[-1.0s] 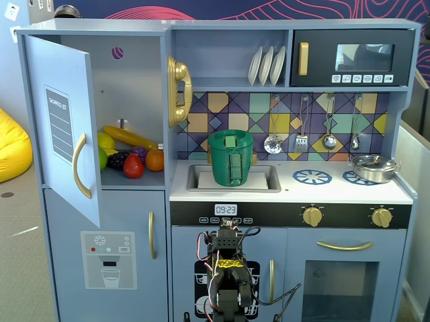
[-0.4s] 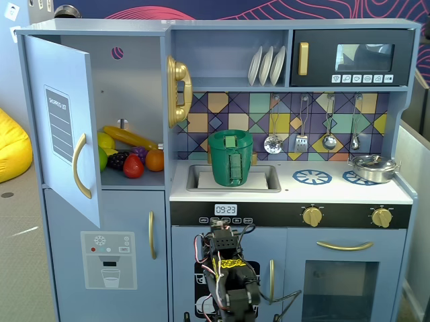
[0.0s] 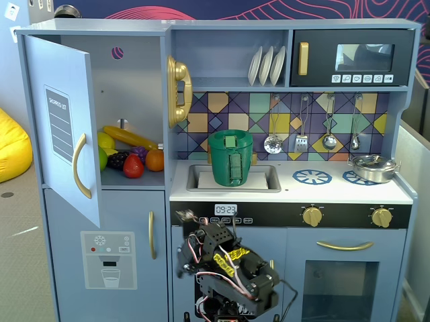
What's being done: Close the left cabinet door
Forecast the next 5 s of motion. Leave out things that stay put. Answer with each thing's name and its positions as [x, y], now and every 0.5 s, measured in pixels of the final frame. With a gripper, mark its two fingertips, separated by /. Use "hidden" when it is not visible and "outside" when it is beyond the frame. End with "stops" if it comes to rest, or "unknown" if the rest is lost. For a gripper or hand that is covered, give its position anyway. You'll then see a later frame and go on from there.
blue cabinet door with shopping list: [64, 125] [64, 125] [64, 125] [65, 125] [68, 124] [80, 118] [91, 113] [98, 110] stops
gripper: [198, 287]/[197, 287] [140, 240]/[140, 240] [105, 213]/[105, 213] [77, 205]/[77, 205] [76, 189]/[76, 189] [101, 175]/[101, 175] [146, 153]/[146, 153] [144, 184]/[144, 184] [218, 246]/[218, 246] [238, 293]/[238, 293] [238, 299]/[238, 299]

